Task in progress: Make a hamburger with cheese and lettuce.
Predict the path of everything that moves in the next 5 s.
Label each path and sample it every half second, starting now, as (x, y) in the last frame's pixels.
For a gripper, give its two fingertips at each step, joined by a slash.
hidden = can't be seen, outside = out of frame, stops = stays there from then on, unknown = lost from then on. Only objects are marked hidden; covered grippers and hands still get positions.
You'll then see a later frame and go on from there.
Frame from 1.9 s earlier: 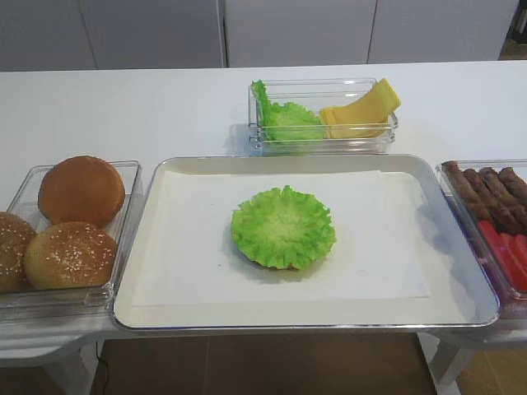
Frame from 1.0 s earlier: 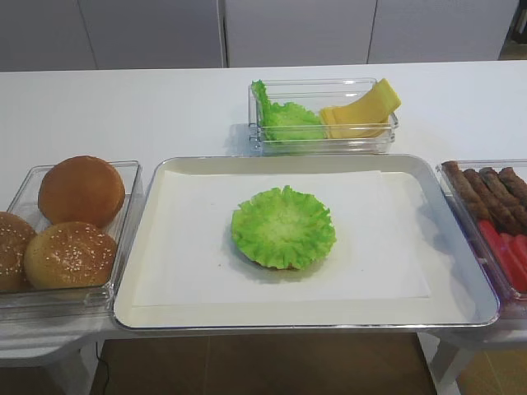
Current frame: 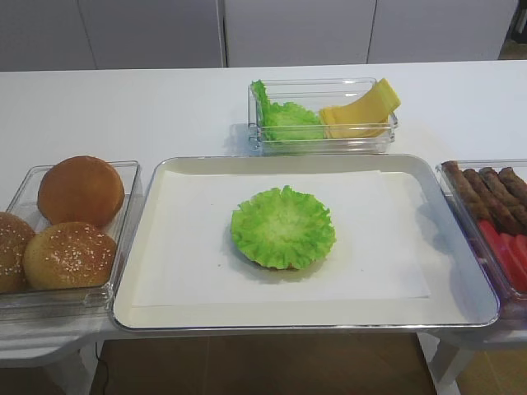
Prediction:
robot's right gripper: outside outside/(422, 22) outside (491, 222)/outside (482, 235)/outside (478, 237)/(521, 226) (479, 239)/(516, 230) (483, 238)/(510, 231) (488, 239)/(502, 236) stops

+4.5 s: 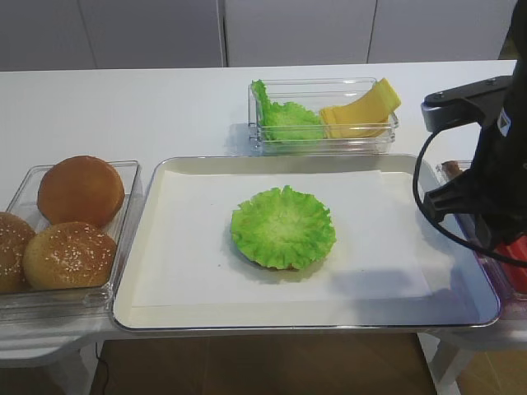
red tomato slice: (506, 255) (507, 255) (508, 255) (508, 239) (508, 203) (484, 154) (408, 149) (331, 162) (302, 179) (307, 181) (308, 196)
robot's right gripper: (488, 240)/(500, 237) (488, 240)/(501, 237) (492, 240)/(498, 238) (499, 222)/(505, 221) (521, 191)/outside (516, 106)/(522, 106) (406, 121)/(411, 120) (312, 144)/(317, 142) (293, 167)/(297, 165) (298, 166)/(302, 164) (295, 181)/(299, 179)

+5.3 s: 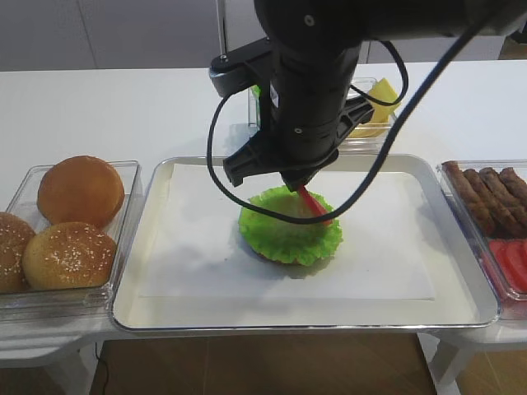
red tomato slice: (309, 202) (290, 217) stops
robot's right gripper: (292, 183)/(296, 181) (276, 196)/(302, 183) (266, 202)/(306, 184) (352, 123)/(396, 118) outside outside outside stops

